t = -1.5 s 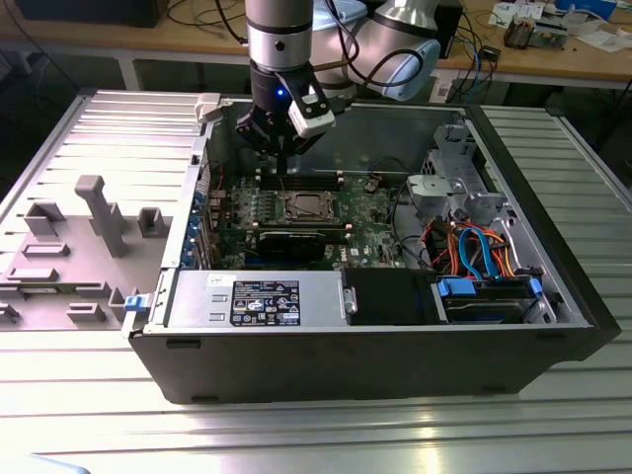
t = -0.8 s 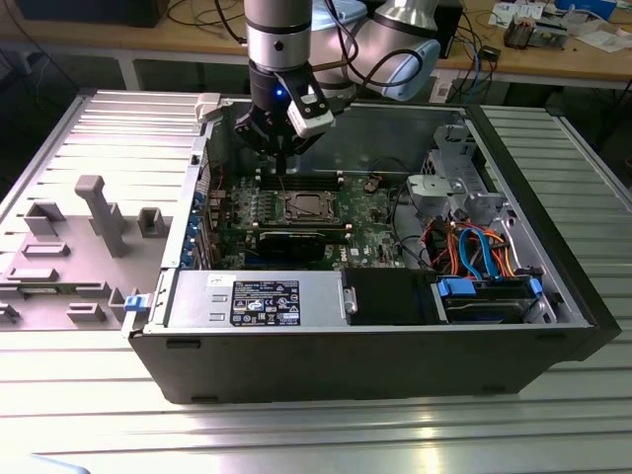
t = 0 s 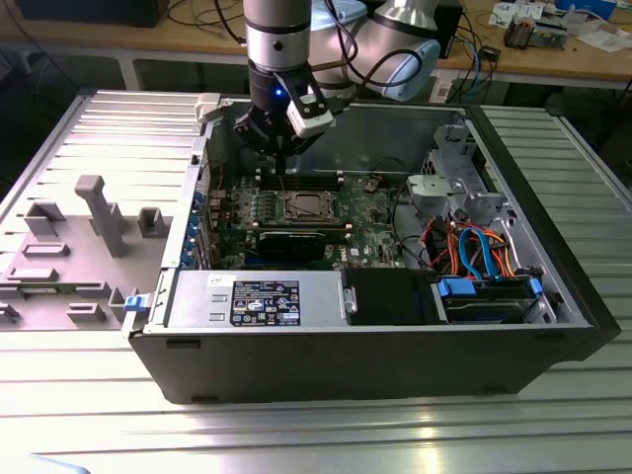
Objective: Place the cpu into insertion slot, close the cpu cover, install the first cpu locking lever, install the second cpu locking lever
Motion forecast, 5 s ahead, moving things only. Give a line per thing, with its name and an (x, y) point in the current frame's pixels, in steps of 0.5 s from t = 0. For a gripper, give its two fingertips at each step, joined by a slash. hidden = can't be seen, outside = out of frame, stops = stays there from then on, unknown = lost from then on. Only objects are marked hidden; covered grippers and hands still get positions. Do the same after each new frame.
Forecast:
metal CPU locking lever: (281, 182) (281, 182) (281, 182) (281, 182) (281, 182) (281, 182) (287, 182) (293, 182) (299, 182) stops
gripper: (280, 184)/(280, 184) (275, 183)/(275, 183) (270, 183)/(269, 183) (265, 183)/(265, 183) (264, 180)/(264, 180) (267, 178)/(267, 178) (278, 177)/(277, 177) (290, 178)/(289, 178) (298, 181)/(298, 181) stops

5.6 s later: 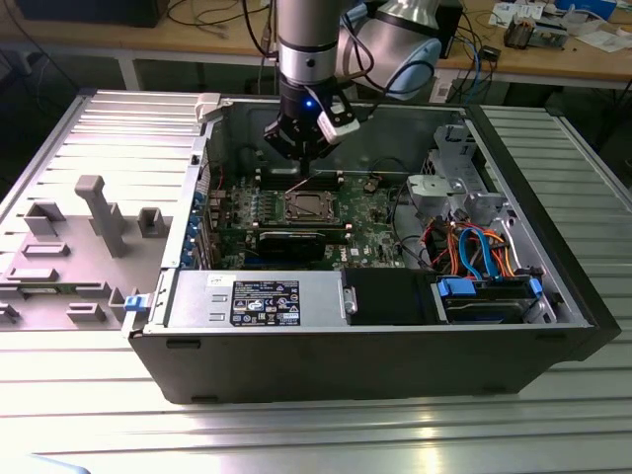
gripper: (302, 185)/(302, 185) (305, 187)/(305, 187) (307, 188)/(306, 188) (308, 189)/(308, 189) (310, 189)/(310, 189) (313, 191)/(313, 191) (314, 194)/(314, 194) (316, 196)/(315, 196) stops

